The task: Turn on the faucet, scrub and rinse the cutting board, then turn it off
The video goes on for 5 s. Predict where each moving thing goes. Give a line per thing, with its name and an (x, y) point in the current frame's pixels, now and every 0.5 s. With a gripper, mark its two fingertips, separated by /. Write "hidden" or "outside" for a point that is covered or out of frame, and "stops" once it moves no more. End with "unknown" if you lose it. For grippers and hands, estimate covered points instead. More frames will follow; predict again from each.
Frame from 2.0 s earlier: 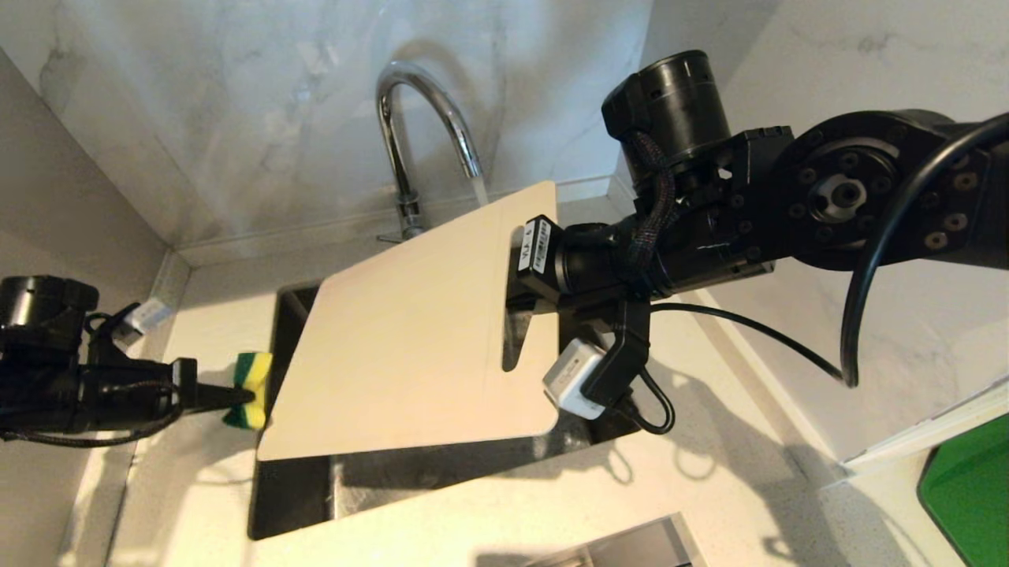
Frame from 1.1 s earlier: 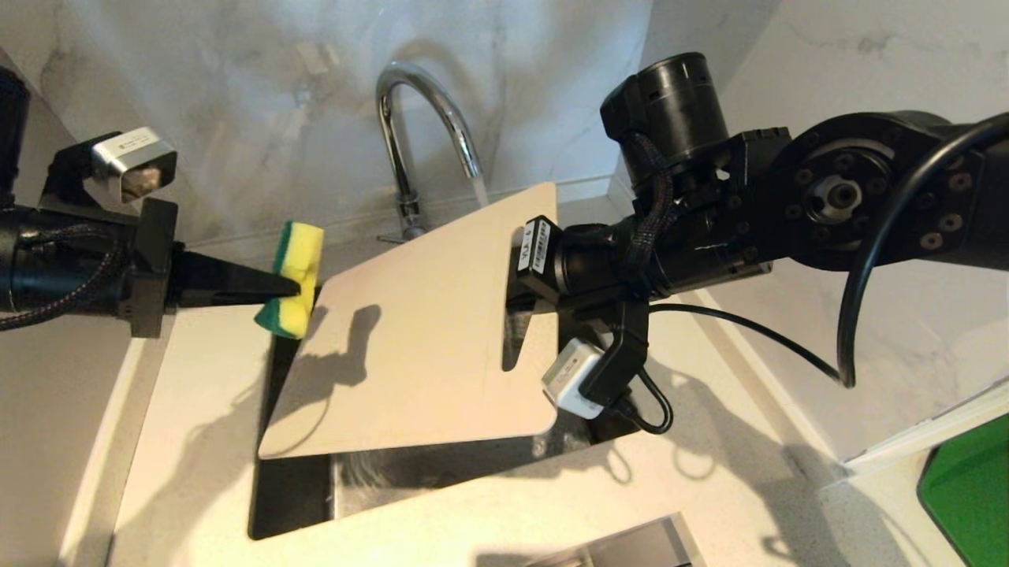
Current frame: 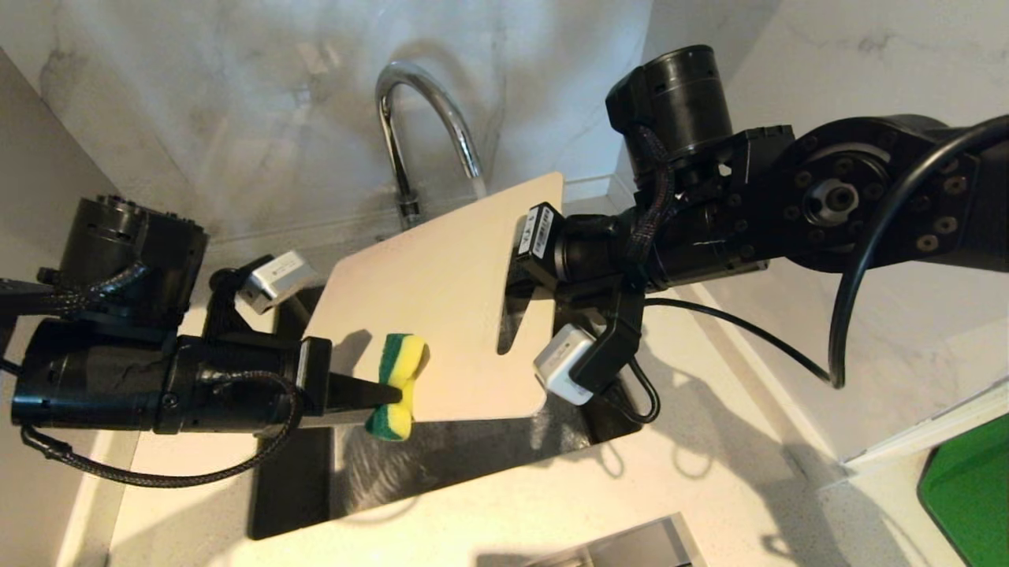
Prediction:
cream cutting board: (432, 320) (437, 320) (438, 319) (438, 319) (438, 318) (457, 310) (476, 293) (517, 288) (580, 293) (604, 289) (627, 286)
yellow and green sponge: (397, 386) (358, 398) (321, 404) (285, 408) (249, 412) (216, 393) (180, 389) (157, 380) (141, 391) (134, 402) (127, 414)
robot's left gripper: (390, 405)/(391, 405) (359, 421)/(360, 421) (297, 436)/(298, 435) (262, 452)/(263, 452) (243, 428)/(244, 428) (213, 408)/(214, 408) (176, 402)/(177, 401) (154, 394)/(155, 394) (130, 406)/(132, 406) (109, 420)/(110, 420) (109, 433)/(110, 433)
robot's right gripper: (510, 289)/(504, 285) (511, 290)/(505, 285) (513, 293)/(507, 288) (516, 291)/(510, 287) (523, 290)/(517, 285) (544, 285)/(538, 280) (573, 273)/(567, 266) (616, 268)/(611, 260) (677, 288)/(672, 279) (719, 318)/(715, 308) (733, 298)/(732, 288)

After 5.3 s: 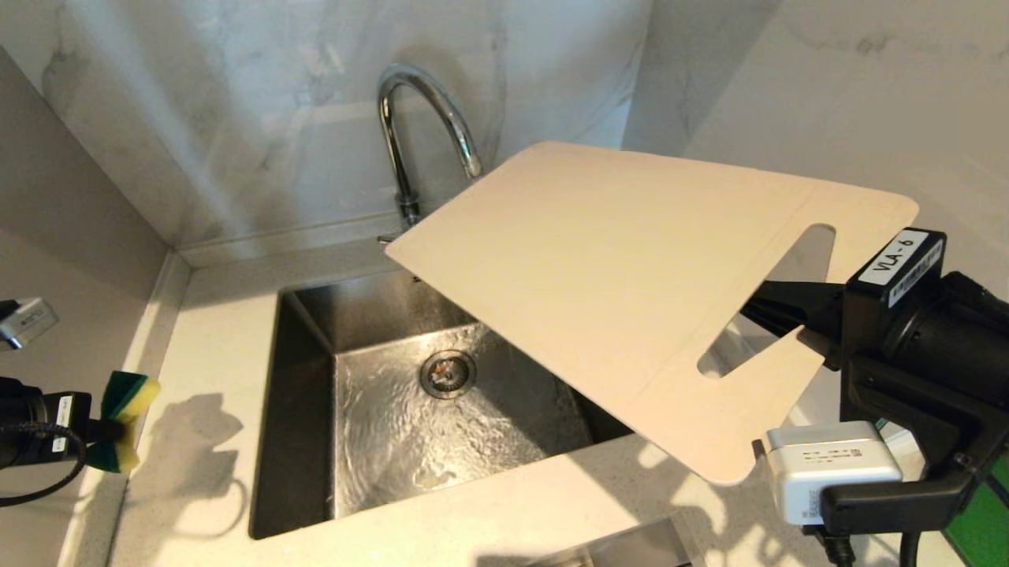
cream cutting board: (643, 283) (644, 237) (661, 202) (727, 215) (713, 250) (702, 332) (694, 408) (710, 445) (703, 465) (696, 473) (696, 478)
yellow and green sponge: (123, 422) (123, 422) (124, 419) (126, 417) (128, 417) (136, 420) (144, 423) (150, 430) (157, 430) (168, 429) (180, 432)
robot's left gripper: (112, 437)/(114, 437) (112, 437)/(114, 436) (114, 435)/(115, 435) (119, 433)/(121, 432) (121, 433)/(122, 433) (125, 432)/(127, 431) (138, 437)/(139, 437) (143, 444)/(144, 444) (150, 452)/(151, 451) (164, 446)/(165, 446) (174, 450)/(175, 450)
robot's right gripper: (741, 301)/(740, 291) (740, 267)/(740, 257) (728, 237)/(728, 226) (784, 271)/(787, 259) (754, 320)/(758, 308) (749, 394)/(751, 384) (750, 472)/(751, 464) (770, 516)/(770, 507) (773, 538)/(773, 530) (748, 542)/(747, 533) outside

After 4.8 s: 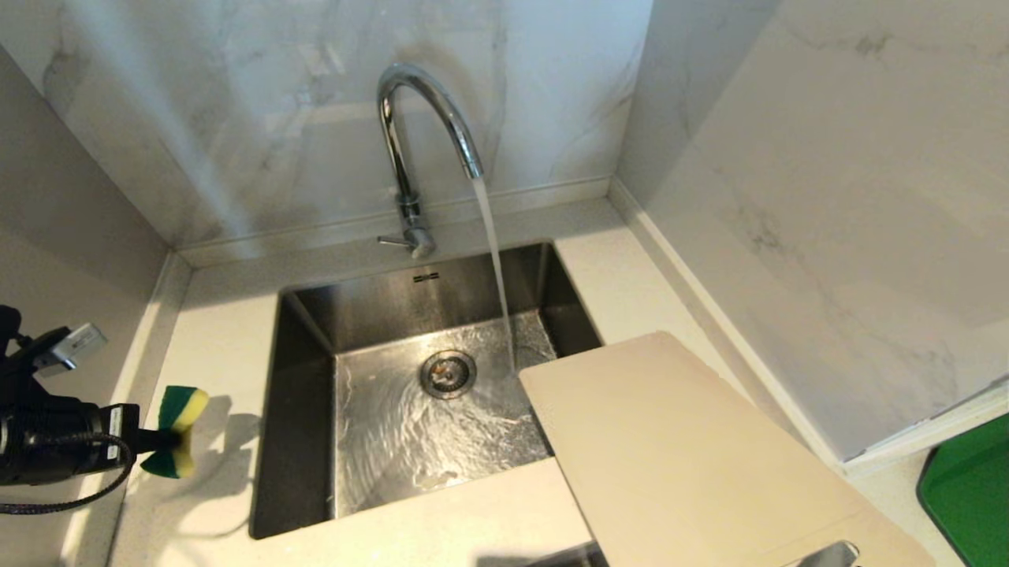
cream cutting board: (702, 480) (689, 475) (676, 476) (662, 486) (654, 479) (642, 471) (637, 465) (629, 460) stops
yellow and green sponge: (175, 432) (188, 433) (198, 434) (202, 435) (212, 436) (217, 438) (221, 440) stops
robot's left gripper: (170, 446)/(172, 445) (181, 446)/(183, 446) (192, 449)/(193, 448) (197, 447)/(198, 447) (205, 450)/(206, 449) (210, 448)/(211, 448) (213, 449)/(214, 449) stops

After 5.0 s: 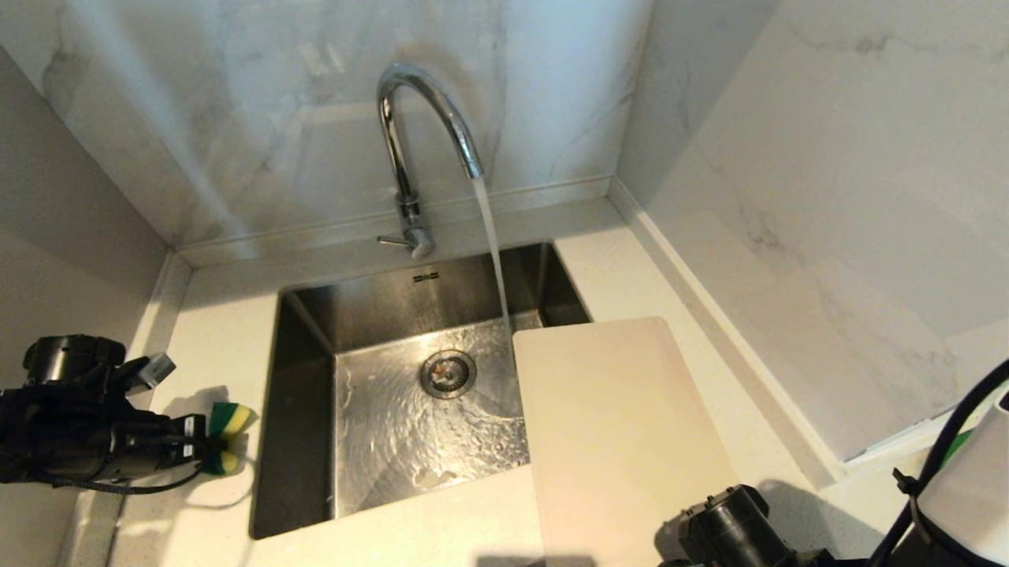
yellow and green sponge: (227, 439) (221, 434) (208, 427) (192, 421) (182, 421) (173, 422) (174, 423) (175, 424) (176, 424) (183, 429) (189, 431)
robot's left gripper: (218, 451)/(219, 451) (215, 446)/(216, 446) (206, 439)/(207, 438) (185, 435)/(186, 434) (169, 433)/(170, 432) (167, 435)/(168, 435) (167, 436)/(169, 435) (168, 437)/(169, 437) (169, 438)/(171, 437) (178, 444)/(180, 444) (182, 445)/(183, 445)
robot's right gripper: outside outside outside/(651, 548) outside/(655, 508) (696, 441)/(697, 439) (872, 415)/(874, 414) outside outside outside outside outside

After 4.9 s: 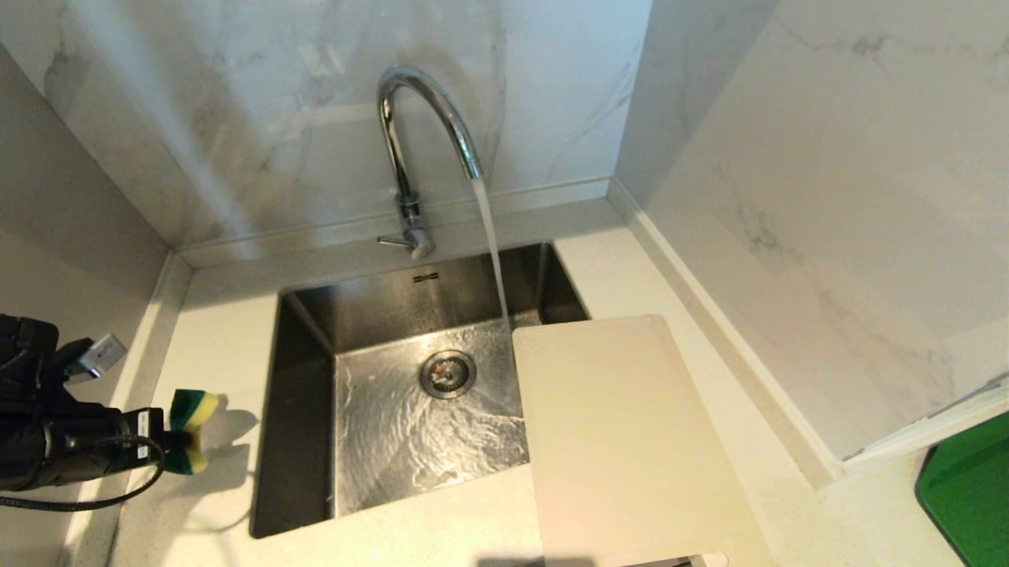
yellow and green sponge: (189, 432) (188, 429) (191, 426) (198, 433) (212, 470) (217, 486) stops
robot's left gripper: (182, 445)/(183, 445) (180, 443)/(181, 443) (184, 440)/(185, 439) (190, 443)/(191, 443) (203, 487)/(204, 487) (185, 506)/(220, 497) (154, 461)/(201, 450) (250, 350)/(251, 349) (349, 279)/(349, 279) (395, 256)/(396, 255) (407, 252)/(408, 252)

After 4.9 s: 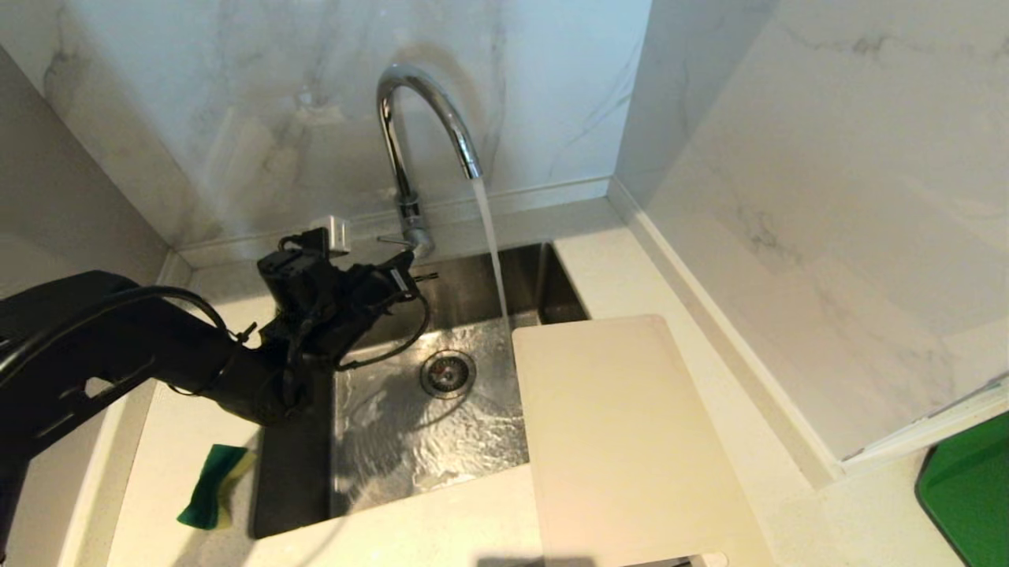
robot's left gripper: (408, 255)/(409, 255) (397, 235)/(398, 235) (381, 229)/(382, 229) (370, 228)/(371, 228) (364, 222)/(365, 221) (268, 187)/(269, 187) (120, 209)/(122, 209) (8, 240)/(10, 239) outside (45, 455)/(47, 455) (55, 501)/(56, 502)

